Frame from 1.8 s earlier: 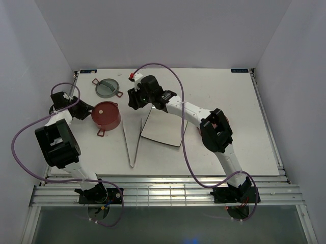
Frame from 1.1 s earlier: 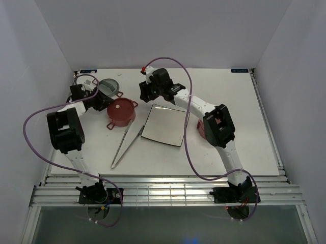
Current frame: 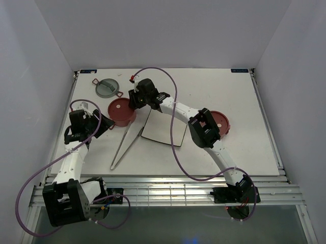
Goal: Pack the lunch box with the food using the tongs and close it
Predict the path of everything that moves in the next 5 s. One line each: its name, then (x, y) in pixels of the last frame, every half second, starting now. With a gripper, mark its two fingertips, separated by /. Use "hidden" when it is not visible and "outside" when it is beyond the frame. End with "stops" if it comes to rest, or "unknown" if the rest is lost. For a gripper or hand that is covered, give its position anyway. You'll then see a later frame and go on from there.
dark red lunch box tier with latches: (122, 112) (126, 110) (151, 91) (180, 89) (195, 93) (203, 95) (204, 95) (204, 95) (204, 94) (206, 95) (209, 95)
metal tongs: (127, 144) (120, 152) (118, 154) (118, 154) (118, 154) (127, 138) (130, 135) stops
robot's left gripper: (107, 128)/(114, 122) (107, 126)/(114, 121) (108, 129)/(115, 123) (106, 136)/(114, 131) (110, 138)/(113, 136) (115, 128)/(115, 128) (113, 124)/(117, 121) (105, 106)/(112, 102) (135, 111)/(143, 109) (147, 115)/(155, 113) (152, 118)/(160, 117)
robot's right gripper: (130, 106)/(134, 104) (136, 100)/(137, 99) (163, 84)/(164, 84) (193, 84)/(193, 84) (209, 90)/(209, 90) (218, 92)/(218, 93) (215, 93)/(219, 94) (215, 93)/(218, 95) (216, 93)/(217, 93) (219, 94)/(219, 95) (223, 94)/(223, 95)

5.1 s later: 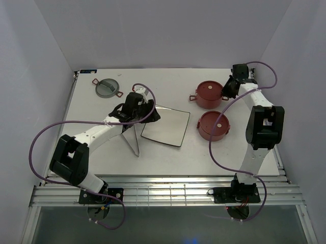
dark red lunch box tier with latches: (209, 95) (212, 92) (215, 97) (216, 113) (215, 120) (215, 118) (215, 118) stops
robot's left gripper: (152, 118)/(160, 117) (152, 118)/(160, 118) (153, 118)/(161, 117) (155, 115)/(163, 115) (155, 118)/(163, 118) (156, 119)/(164, 119) (156, 118)/(164, 118) (168, 113)/(176, 114) (185, 115)/(191, 117) (187, 114)/(193, 116) (184, 117)/(190, 119)
robot's right gripper: (223, 94)/(224, 94) (225, 94)/(226, 95) (231, 94)/(232, 95) (231, 118)/(232, 119) (230, 123)/(231, 123) (230, 122)/(230, 123) (228, 119)/(231, 121) (228, 104)/(236, 109) (228, 108)/(236, 110) (228, 109)/(232, 110) (230, 111)/(231, 112)

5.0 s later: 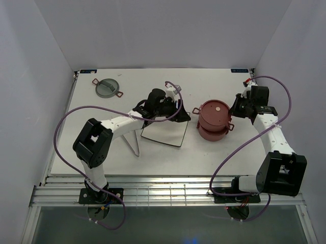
robot's left gripper: (184, 117)/(190, 119) (184, 116)/(190, 118) (184, 116)/(190, 118) (184, 116)/(190, 118) (185, 111)/(192, 113) (201, 100)/(201, 100) (212, 117)/(212, 117) stops
robot's right gripper: (230, 111)/(231, 112) (231, 111)/(231, 111) (231, 112)/(231, 112) (230, 111)/(233, 111) (232, 108)/(238, 109) (242, 122)/(243, 122) (236, 120)/(236, 120) (236, 119)/(236, 120) (240, 121)/(240, 121) (233, 131)/(233, 131) (230, 131)/(230, 131)

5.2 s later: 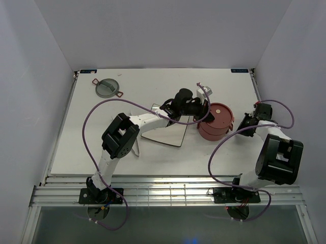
dark red lunch box tier with latches: (216, 119) (216, 119) (212, 118) (212, 118) (212, 119) (212, 119) (211, 119) (210, 119) stops
dark red lunch box base tier: (213, 126) (213, 126) (210, 126) (210, 126) (210, 126) (209, 126) (209, 127) (207, 126) stops
robot's left gripper: (214, 119)/(214, 119) (214, 119)/(214, 119) (215, 119)/(215, 119) (215, 119)/(215, 119) (216, 119)/(216, 119) (203, 107)/(210, 111) (194, 107)/(203, 112) (198, 109)/(202, 111) (199, 108)/(200, 108) stops
robot's right gripper: (237, 131)/(237, 131) (234, 125)/(235, 125) (233, 127)/(233, 127) (227, 122)/(227, 122) (231, 126)/(231, 126) (233, 126)/(233, 126) (232, 128)/(232, 128) (235, 132)/(235, 132) (224, 128)/(224, 128) (229, 133)/(229, 133) (220, 132)/(220, 132)

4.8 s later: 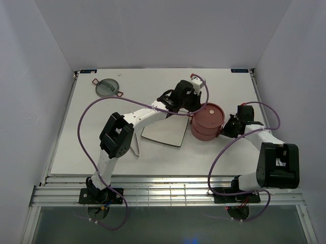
dark red lunch box tier with latches: (208, 118) (209, 118) (209, 118) (211, 119) (211, 119) (210, 118) (212, 119) (213, 120) (215, 121) stops
dark red lunch box base tier: (206, 126) (207, 126) (206, 126) (209, 127) (208, 126) (207, 125) (209, 126) (211, 127) stops
robot's left gripper: (200, 107)/(201, 107) (200, 107)/(201, 107) (200, 106)/(201, 107) (203, 108)/(204, 108) (202, 106)/(203, 106) (202, 104)/(203, 105) (208, 108)/(209, 109) stops
robot's right gripper: (221, 132)/(221, 132) (227, 134)/(227, 134) (222, 130)/(222, 130) (233, 133)/(233, 133) (222, 131)/(222, 131) (221, 130)/(221, 130) (238, 136)/(238, 136) (229, 132)/(229, 132) (235, 138)/(235, 138) (226, 135)/(226, 135) (238, 133)/(238, 133)

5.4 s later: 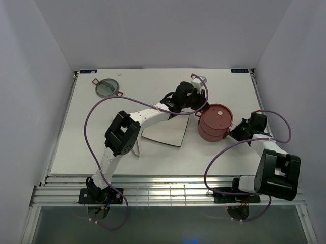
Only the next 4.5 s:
dark red lunch box tier with latches: (216, 119) (215, 118) (215, 118) (213, 118) (214, 117) (215, 116) (217, 115) (219, 115) stops
dark red lunch box base tier: (213, 127) (212, 125) (212, 125) (211, 125) (212, 124) (212, 123) (214, 122) (217, 122) stops
robot's left gripper: (208, 107)/(209, 107) (207, 106)/(208, 106) (199, 105)/(205, 107) (191, 110)/(192, 111) (196, 117)/(196, 117) (198, 116)/(198, 116) (199, 114)/(199, 114) (203, 116)/(203, 116) (199, 115)/(199, 115) (198, 104)/(198, 104)
robot's right gripper: (229, 133)/(229, 133) (231, 131)/(232, 132) (236, 110)/(248, 117) (223, 112)/(233, 116) (227, 111)/(229, 111) (230, 111)/(231, 111) (231, 110)/(232, 111) (234, 109)/(235, 109) stops

